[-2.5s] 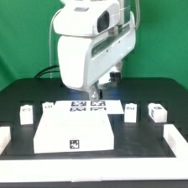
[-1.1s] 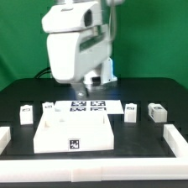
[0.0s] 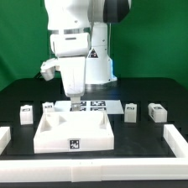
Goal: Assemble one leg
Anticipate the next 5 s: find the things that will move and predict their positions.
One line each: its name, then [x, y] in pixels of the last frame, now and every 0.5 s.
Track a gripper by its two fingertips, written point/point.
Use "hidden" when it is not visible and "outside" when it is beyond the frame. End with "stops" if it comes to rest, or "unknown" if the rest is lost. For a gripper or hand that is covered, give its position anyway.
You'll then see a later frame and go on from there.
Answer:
white square tabletop: [74, 131] [74, 131] [74, 131] [74, 131] [75, 130] [75, 130] [82, 132] [115, 139] [130, 142] [133, 142] [133, 142]
gripper: [75, 109]/[74, 100] [73, 109]/[72, 100] [67, 117]/[67, 106] [69, 121]/[69, 110] [68, 116]/[68, 115] [68, 116]/[68, 115] [79, 117]/[79, 116] [106, 125]/[106, 124] [120, 127]/[119, 126] [119, 131]/[118, 123] [120, 133]/[117, 121]

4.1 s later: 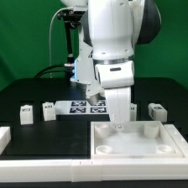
gripper: [119, 128]/[119, 126] [120, 133]/[118, 122] [119, 133]/[117, 121] [118, 124]/[120, 113] [121, 111]/[127, 102] [117, 110]/[135, 103] [135, 104]/[159, 101] [149, 104]/[172, 100] [145, 102]/[168, 98] [149, 104]/[172, 99] [150, 112]/[173, 107]

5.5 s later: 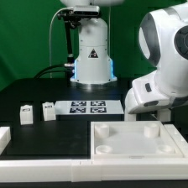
white table leg with tags: [161, 112] [160, 112] [160, 111] [162, 91] [163, 92] [161, 91] [158, 89] [161, 99] [164, 109] [164, 110] [171, 118]
gripper: [154, 113]/[168, 110] [156, 112]/[166, 110] [156, 111]/[166, 109] [158, 89]/[168, 87] [160, 94]/[171, 92] [155, 88]/[167, 86] [151, 87]/[163, 85] [154, 95]/[166, 93] [155, 108]/[169, 106] [154, 112]/[168, 110] [163, 117]/[178, 114]

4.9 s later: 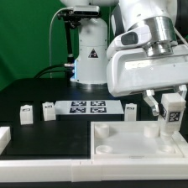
white table leg with tags: [171, 115] [170, 124] [164, 129] [163, 130] stops
gripper: [163, 115]/[177, 113] [161, 124]/[175, 122] [157, 128]/[171, 126] [153, 130]/[167, 128] [146, 133]/[174, 128] [144, 134]/[176, 128] [145, 127]/[178, 121] [149, 126]/[182, 117] [144, 129]/[176, 120] [154, 127]/[168, 123] [154, 126]/[170, 124]

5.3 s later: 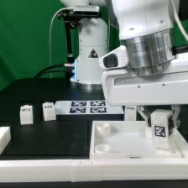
white table leg with tags: [162, 131] [167, 131] [169, 132] [169, 132] [169, 132] [168, 131] [167, 131] [164, 132] [166, 133] [169, 134] [172, 134]
gripper: [155, 127]/[170, 127] [165, 125]/[174, 129] [162, 123]/[180, 131] [153, 127]/outside [150, 132]/[185, 125] [155, 132]/[178, 126] [159, 131]/[174, 127] [157, 130]/[173, 130] [161, 129]/[172, 132] [163, 129]/[172, 133] [154, 129]/outside

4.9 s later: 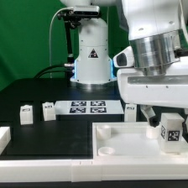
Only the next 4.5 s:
white table leg with tags: [172, 134] [172, 134] [172, 134] [171, 134] [167, 133] [167, 133] [168, 132] stops
gripper: [156, 127]/[186, 130] [152, 133]/outside [155, 134]/[186, 129] [162, 133]/[177, 131] [158, 132]/[175, 131] [162, 130]/[174, 132] [170, 129]/[176, 133] [162, 127]/[184, 134] [153, 131]/outside [150, 135]/[185, 131]

